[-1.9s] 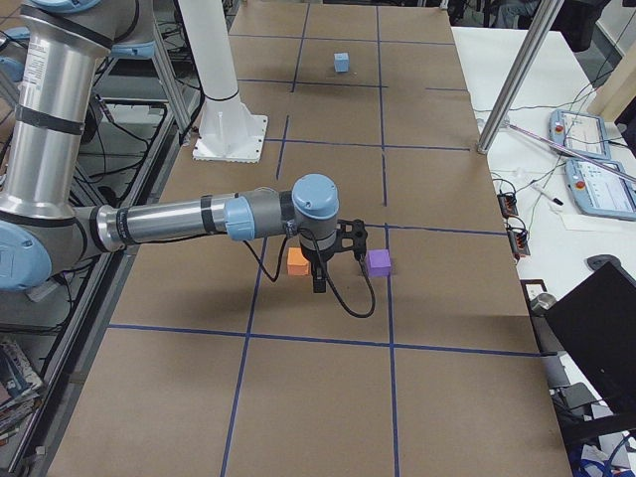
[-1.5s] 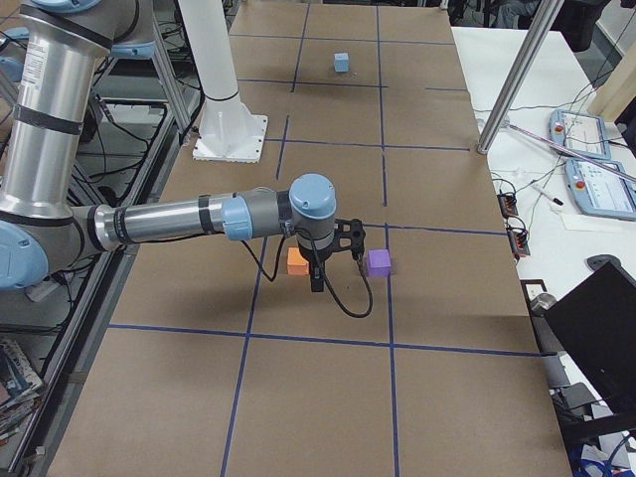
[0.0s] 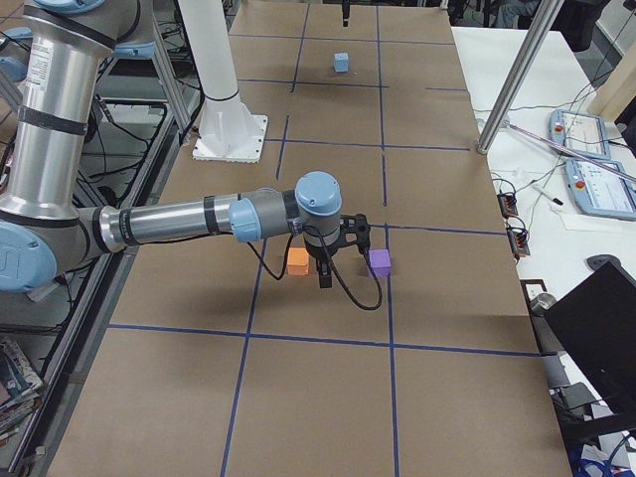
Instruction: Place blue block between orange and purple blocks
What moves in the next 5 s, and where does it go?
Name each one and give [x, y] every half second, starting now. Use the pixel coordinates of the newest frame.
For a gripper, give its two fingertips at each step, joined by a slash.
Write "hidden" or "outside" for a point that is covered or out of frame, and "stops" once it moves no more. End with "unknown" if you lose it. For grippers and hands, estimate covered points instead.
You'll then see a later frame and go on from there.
light blue block: [341, 63] [341, 63] [341, 63] [343, 68] [345, 73] [346, 88] [344, 110] hidden hidden hidden [348, 139]
robot's left gripper: [339, 28]/[340, 35] [343, 53]/[346, 61] [340, 62]/[343, 72] [337, 65]/[340, 75] [338, 70]/[340, 76] [343, 93]/[343, 98] [345, 130]/[344, 138] [345, 141]/[345, 149] [353, 124]/[352, 136] [358, 75]/[358, 83] [353, 63]/[354, 70]
robot's right gripper: [322, 251]/[326, 283] [322, 252]/[325, 283] [322, 252]/[325, 284] [322, 253]/[325, 284] [322, 251]/[325, 283] [329, 235]/[332, 265] [337, 203]/[337, 230] [342, 169]/[339, 194] [340, 144]/[335, 166] [349, 129]/[344, 149] [354, 124]/[349, 142]

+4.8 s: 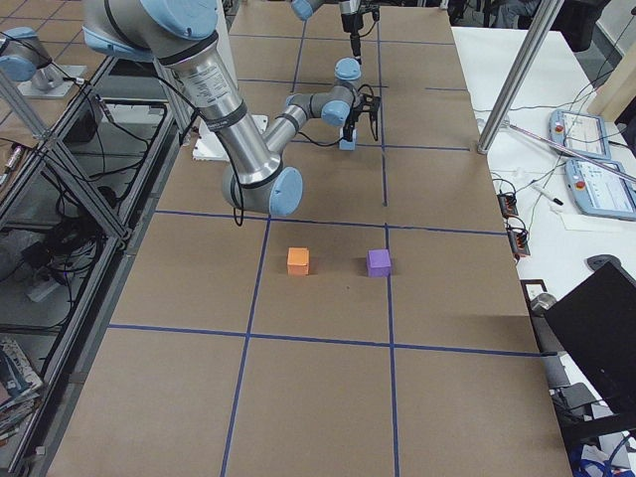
light blue block: [347, 139] [349, 139] [352, 138] [352, 150] [348, 182] [340, 230] [335, 260] [334, 262] [334, 264] [334, 264] hidden
robot's left gripper: [354, 64]/[355, 71] [353, 62]/[354, 69] [352, 60]/[352, 67] [351, 60]/[352, 67] [350, 60]/[351, 67] [350, 60]/[351, 67] [349, 59]/[350, 66] [349, 60]/[350, 66] [349, 59]/[351, 66] [347, 59]/[348, 67] [344, 43]/[340, 53]
robot's right gripper: [355, 124]/[349, 142] [349, 129]/[345, 145] [347, 136]/[345, 147] [353, 142]/[352, 152] [346, 176]/[346, 188] [338, 233]/[337, 246] [332, 259]/[330, 273] [334, 255]/[332, 273] [335, 242]/[332, 265] [338, 234]/[334, 263] [331, 269]/[331, 301]

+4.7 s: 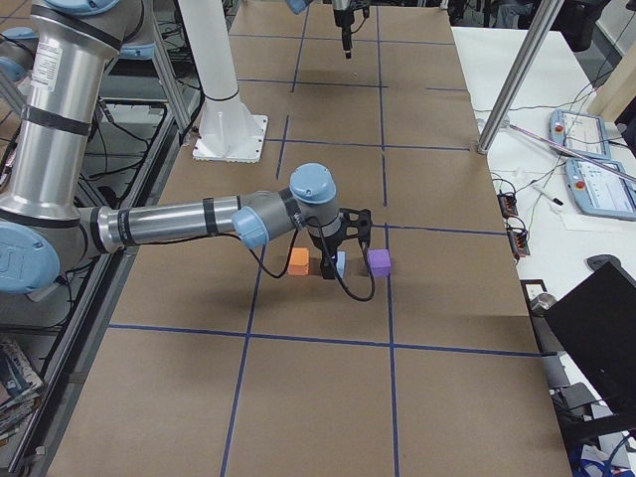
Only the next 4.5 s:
robot's left gripper: [345, 56]/[345, 64] [344, 32]/[339, 43] [343, 6]/[336, 14] outside/[344, 1] outside/[354, 2] outside/[354, 1] outside stops
robot's right gripper: [336, 246]/[334, 277] [328, 277]/[329, 310] [325, 283]/[326, 316] [324, 282]/[326, 315] [320, 276]/[322, 309] [320, 272]/[324, 304] stops

